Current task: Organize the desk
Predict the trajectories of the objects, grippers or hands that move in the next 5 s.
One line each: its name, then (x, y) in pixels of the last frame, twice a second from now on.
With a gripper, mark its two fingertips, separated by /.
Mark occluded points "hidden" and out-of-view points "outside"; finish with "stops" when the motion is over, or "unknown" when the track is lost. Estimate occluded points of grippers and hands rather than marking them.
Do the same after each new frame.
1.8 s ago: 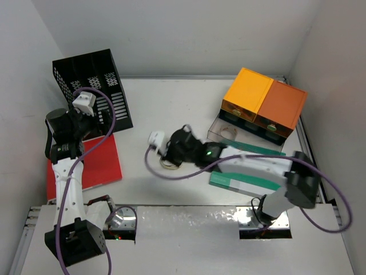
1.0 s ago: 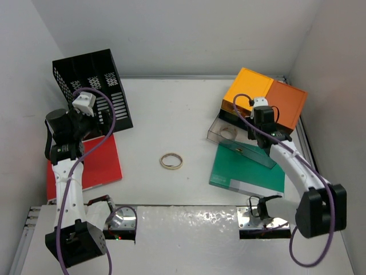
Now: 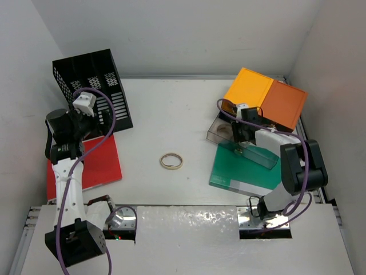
beige masking tape ring: (171, 161) (171, 161) (171, 161) (172, 161) (175, 162) hidden hidden (257, 150) stops
robot's right gripper: (234, 138)/(241, 136) (205, 133)/(222, 121) (173, 168)/(178, 150) (171, 170)/(175, 153) (174, 166)/(174, 165) (210, 123)/(212, 122) (258, 138)/(260, 138) (254, 144)/(264, 144) (254, 139)/(268, 139) (252, 143)/(272, 144) (242, 132)/(243, 132)

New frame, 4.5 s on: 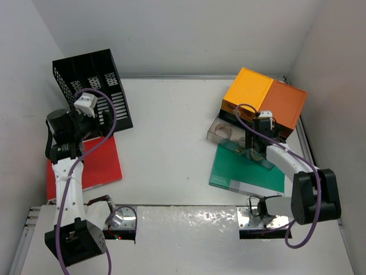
wide transparent drawer: (245, 142) (245, 142) (245, 142) (250, 134) (254, 126) stops
robot's left gripper: (96, 116)/(117, 122) (96, 116)/(117, 122) (96, 116)/(117, 122) (96, 117)/(117, 122) (95, 117)/(116, 122) (93, 117)/(114, 123) (121, 112)/(139, 124) (186, 149)/(191, 156) (205, 163)/(211, 167) (210, 180)/(216, 181) (215, 183)/(217, 183)
robot's right gripper: (253, 143)/(272, 144) (244, 133)/(246, 133) (223, 151)/(224, 150) (238, 141)/(238, 141) (245, 128)/(246, 128) (247, 125)/(247, 125) (245, 125)/(248, 124) (246, 140)/(261, 140) (248, 147)/(264, 149) stops

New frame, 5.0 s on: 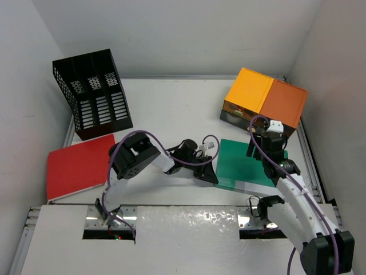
green folder: (252, 168) (253, 168) (254, 168) (255, 167) (244, 158) (237, 154) (235, 153) (234, 152) (232, 151) (230, 150) (220, 145)
robot's left gripper: (215, 183)/(218, 183) (219, 175)/(222, 175) (223, 174)/(223, 174) (219, 169)/(220, 169) (207, 151)/(208, 151) (202, 150)/(203, 150) (202, 145)/(203, 145) (201, 146)/(202, 146) (201, 144)/(201, 144) (195, 142)/(204, 144) (176, 101)/(193, 110)
robot's right gripper: (251, 147)/(267, 150) (250, 149)/(266, 152) (249, 150)/(264, 152) (238, 152)/(252, 149) (221, 166)/(231, 153) (209, 180)/(213, 163) (213, 174)/(218, 158) (222, 167)/(225, 158) (227, 160)/(227, 158) (225, 158)/(226, 156) (219, 155)/(221, 152)

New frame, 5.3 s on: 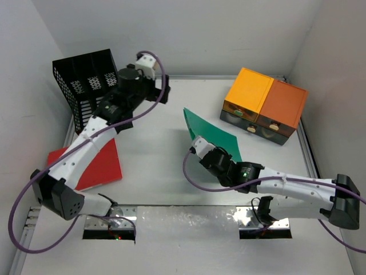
green folder: (210, 141) (168, 117) (139, 85) (113, 74) (106, 67) (103, 71) (97, 81) (96, 71) (93, 73) (91, 74) (89, 68)
robot's left gripper: (147, 80)/(169, 87) (77, 87)/(105, 88) (22, 111)/(52, 105) (6, 118)/(37, 112) (6, 122)/(36, 116) (18, 119)/(47, 114) (21, 118)/(49, 114) (23, 117)/(51, 113) (26, 118)/(53, 114) stops
robot's right gripper: (213, 151)/(215, 149) (186, 133)/(189, 130) (147, 98)/(150, 95) (122, 88)/(125, 86) (113, 84)/(116, 82) (112, 89)/(115, 88) (105, 105)/(108, 103) (105, 93)/(109, 91) (100, 96)/(104, 95) (108, 101)/(111, 99) (100, 91)/(104, 89)

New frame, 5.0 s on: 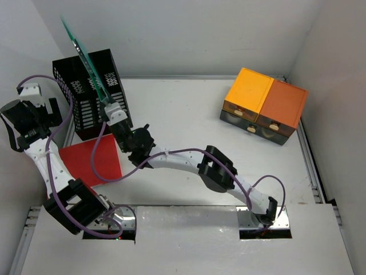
green folder: (89, 68) (106, 66) (108, 73) (110, 80) (104, 85) (101, 88) stops
robot's left gripper: (28, 117)/(55, 114) (27, 117)/(55, 114) (29, 118)/(56, 115) (36, 120)/(62, 118) (46, 136)/(72, 137) (48, 137)/(74, 139) (58, 157)/(83, 160) (62, 162)/(86, 164) (63, 162)/(87, 164) (63, 162)/(86, 163) (68, 168)/(90, 169)
robot's right gripper: (100, 91)/(104, 89) (110, 90)/(114, 88) (112, 94)/(116, 93) (115, 103)/(124, 99) (107, 107)/(126, 95) (115, 116)/(132, 103) (119, 148)/(130, 137) (118, 165)/(126, 163) (117, 173)/(124, 173) (116, 174)/(121, 175) (118, 173)/(120, 173)

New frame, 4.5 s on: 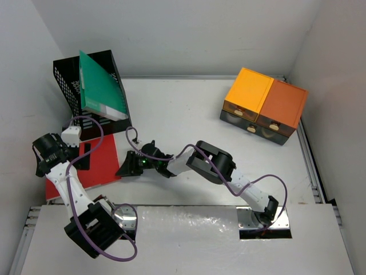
red folder: (82, 167) (82, 167) (82, 167) (82, 167) (80, 167) (79, 168) (84, 168) (87, 158) (86, 151) stops
robot's left gripper: (63, 161)/(86, 163) (68, 169)/(91, 170) (68, 173)/(90, 174) (70, 177)/(92, 177) (69, 175)/(91, 176) (68, 174)/(90, 174) (56, 159)/(81, 157) (52, 150)/(77, 159) (76, 161)/(92, 179) (75, 155)/(89, 169) (83, 162)/(85, 164)
robot's right gripper: (117, 174)/(121, 175) (117, 173)/(120, 173) (118, 173)/(121, 173) (118, 174)/(120, 173) (116, 176)/(118, 175) (112, 173)/(113, 173) (118, 166)/(118, 166) (116, 149)/(116, 150) (115, 140)/(115, 140) (113, 138)/(113, 139) (112, 133)/(115, 138)

